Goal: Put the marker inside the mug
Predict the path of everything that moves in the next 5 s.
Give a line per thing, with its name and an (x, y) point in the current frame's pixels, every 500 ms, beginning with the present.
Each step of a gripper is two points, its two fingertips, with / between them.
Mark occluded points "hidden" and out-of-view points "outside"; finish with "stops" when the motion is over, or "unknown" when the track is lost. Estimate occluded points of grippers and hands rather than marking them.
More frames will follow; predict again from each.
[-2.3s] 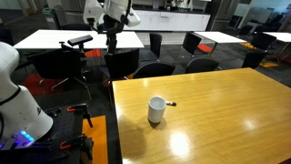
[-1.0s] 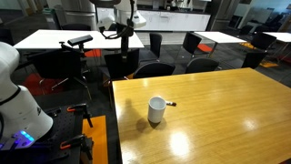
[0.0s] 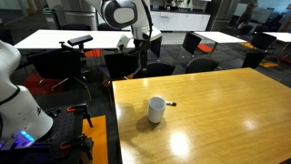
gripper: (146, 73)/(146, 64) (151, 76)/(151, 67) (156, 82)/(157, 73) (161, 88)/(161, 80) (162, 92)/(162, 84) (162, 93)/(161, 84) (164, 95)/(163, 87) (169, 99)/(169, 89) (171, 102)/(172, 93) (171, 103)/(171, 95) (169, 104)/(170, 96)

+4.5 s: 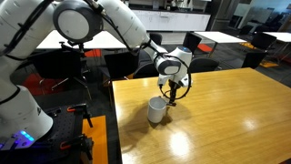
marker with black cap: (167, 103) (167, 103) (167, 102) (167, 101) (166, 99) (166, 96) (169, 91) (172, 88) (176, 86) (179, 86) (181, 87)
gripper: (171, 103)/(171, 95) (170, 104)/(170, 96) (168, 104)/(169, 97) (168, 103)/(168, 101) (167, 101)/(167, 99) (167, 98)/(167, 96) (170, 93)/(169, 91) (174, 89)/(173, 88) (177, 87)/(176, 86) (180, 87)/(179, 86) (181, 88)/(181, 87)

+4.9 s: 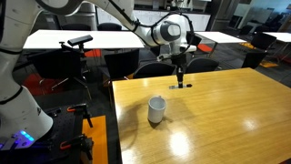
marker with black cap: (181, 87) (181, 87) (181, 88) (179, 88) (174, 87) (171, 86) (171, 85) (172, 83) (167, 82) (164, 85) (161, 88)
gripper: (181, 88)/(181, 87) (182, 88)/(183, 88) (182, 89)/(184, 89) (178, 89)/(181, 89) (172, 87)/(175, 87) (170, 87)/(173, 87) (170, 86)/(173, 87) (173, 83)/(176, 83) (166, 83)/(170, 83) (161, 86)/(164, 86) (160, 88)/(163, 88)

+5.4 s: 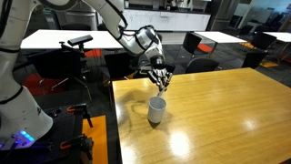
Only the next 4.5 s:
marker with black cap: (162, 91) (161, 96) (160, 104) (158, 111) stops
gripper: (162, 91)/(165, 91) (160, 93)/(165, 93) (155, 91)/(169, 91) (156, 87)/(172, 87) (158, 82)/(173, 80) (163, 77)/(173, 73) (164, 75)/(171, 70) (157, 74)/(160, 69) (150, 73)/(150, 67) (139, 77)/(137, 70)

